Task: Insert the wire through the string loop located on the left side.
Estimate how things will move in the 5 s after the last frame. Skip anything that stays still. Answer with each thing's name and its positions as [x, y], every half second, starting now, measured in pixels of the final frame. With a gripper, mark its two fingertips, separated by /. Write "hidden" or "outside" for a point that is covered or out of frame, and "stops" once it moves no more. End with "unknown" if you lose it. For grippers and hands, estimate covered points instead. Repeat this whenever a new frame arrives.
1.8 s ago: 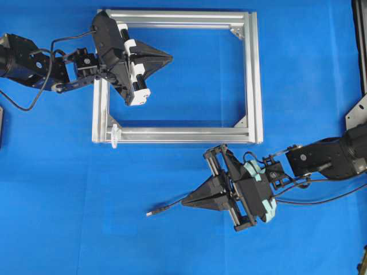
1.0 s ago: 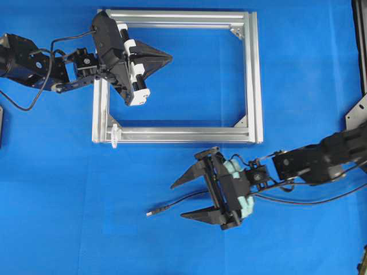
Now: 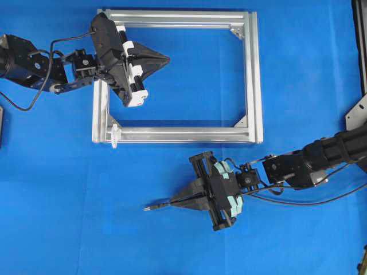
black wire with plug: [257, 197] [257, 195] [256, 192] [256, 190] [255, 183] [255, 177] [255, 159] [253, 156] [247, 160] [245, 161] [244, 161]
robot's right gripper: [173, 205]/[172, 205] [173, 205]/[172, 205] [172, 195]/[172, 194] [174, 194]/[173, 194] [174, 194]/[173, 194] [170, 175]/[170, 174] [170, 134]/[170, 134] [169, 135]/[169, 134] [151, 136]/[151, 136] [146, 135]/[146, 135] [146, 136]/[146, 135]

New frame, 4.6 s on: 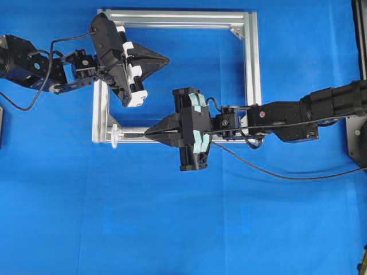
black wire with plug: [244, 161] [243, 161] [243, 161] [237, 160] [231, 161] [228, 163] stops
robot's left gripper: [166, 61]/[167, 63] [166, 61]/[166, 64] [166, 61]/[167, 64] [166, 61]/[166, 64] [166, 61]/[167, 63] [165, 60]/[166, 62] [126, 60]/[127, 62] [87, 68]/[88, 71] [90, 102]/[90, 105] [87, 131]/[87, 134] [90, 119]/[86, 149]
robot's right gripper: [146, 135]/[146, 135] [146, 135]/[146, 135] [146, 135]/[146, 135] [131, 136]/[131, 135] [113, 135]/[113, 135] stops

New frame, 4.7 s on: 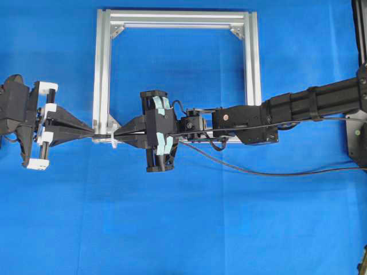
black wire with plug: [228, 164] [228, 164] [228, 164] [228, 164] [228, 164] [228, 164] [228, 164] [220, 166] [212, 167] [204, 166] [195, 165]
robot's left gripper: [88, 131]/[88, 134] [90, 115]/[85, 153] [104, 122]/[101, 158] [105, 121]/[101, 157] [104, 132]/[102, 146] [104, 134]/[104, 140] [104, 133]/[104, 138] [96, 132]/[96, 137] [69, 128]/[69, 133] [42, 122]/[41, 128] [37, 119]/[36, 125]
robot's right gripper: [113, 136]/[113, 136] [113, 136]/[113, 135] [113, 136]/[113, 135] [113, 136]/[113, 135] [114, 136]/[114, 135] [114, 136]/[114, 134] [114, 152]/[116, 114] stops

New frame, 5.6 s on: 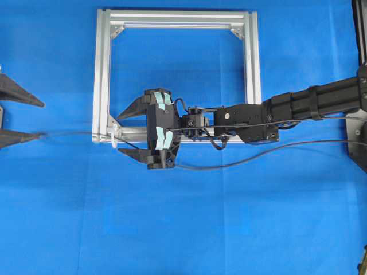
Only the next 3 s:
robot's right gripper: [115, 152]/[118, 114] [114, 150]/[116, 110] [112, 141]/[114, 97] stops

